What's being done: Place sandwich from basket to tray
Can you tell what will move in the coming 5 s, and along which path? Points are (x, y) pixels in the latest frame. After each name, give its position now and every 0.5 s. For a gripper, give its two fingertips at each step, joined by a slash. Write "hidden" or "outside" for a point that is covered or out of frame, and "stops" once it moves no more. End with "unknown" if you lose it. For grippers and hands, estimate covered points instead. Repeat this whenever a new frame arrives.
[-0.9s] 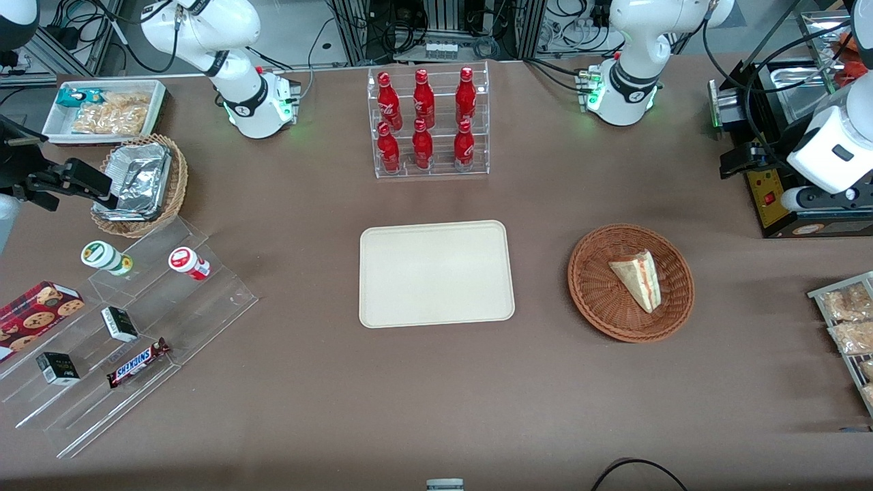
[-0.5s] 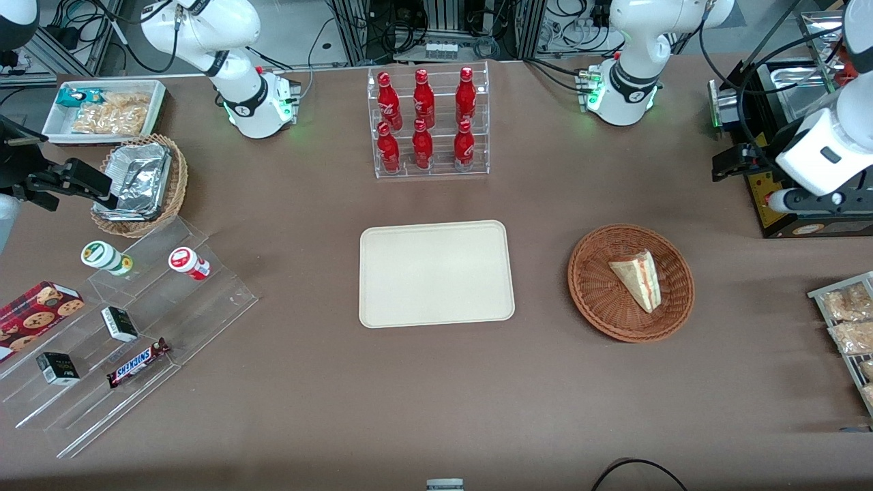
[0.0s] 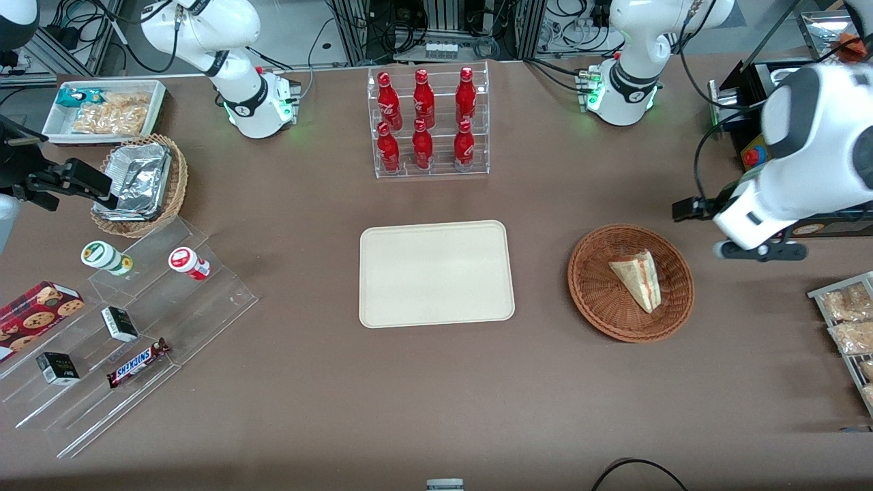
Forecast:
triangular sandwich: (637, 280) (637, 280) (637, 280) (637, 280) (637, 280) (633, 280) (604, 280) (548, 278) (482, 278) (451, 278) (438, 277)
gripper: (678, 217)/(725, 218) (649, 245)/(690, 244) (639, 260)/(673, 247) (632, 269)/(660, 249) (624, 276)/(650, 255) (624, 272)/(637, 263) (615, 256)/(622, 254) (549, 256)/(555, 255) (477, 256)/(483, 255) (440, 257)/(446, 256) (431, 258)/(437, 257)

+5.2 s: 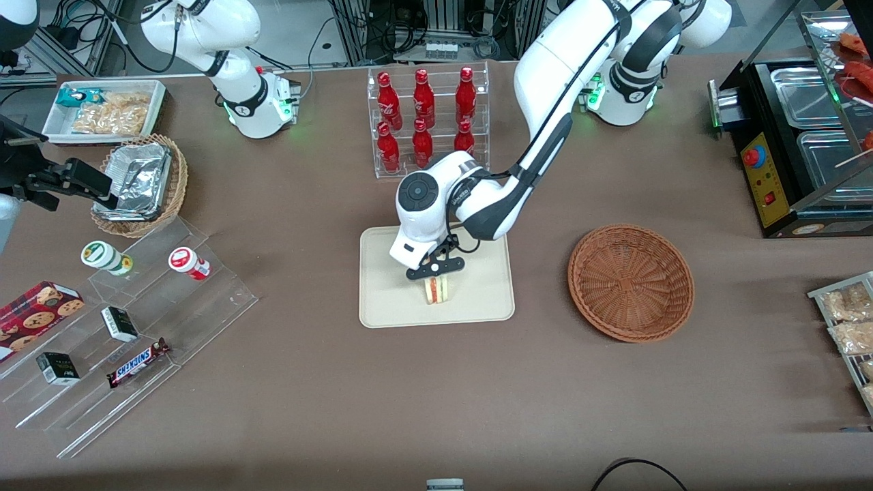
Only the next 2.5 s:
gripper: (430, 259)/(435, 258) (415, 261)/(441, 255) (430, 266)/(468, 255) (498, 266)/(538, 256) (592, 249)/(636, 246) (671, 212)/(720, 214)

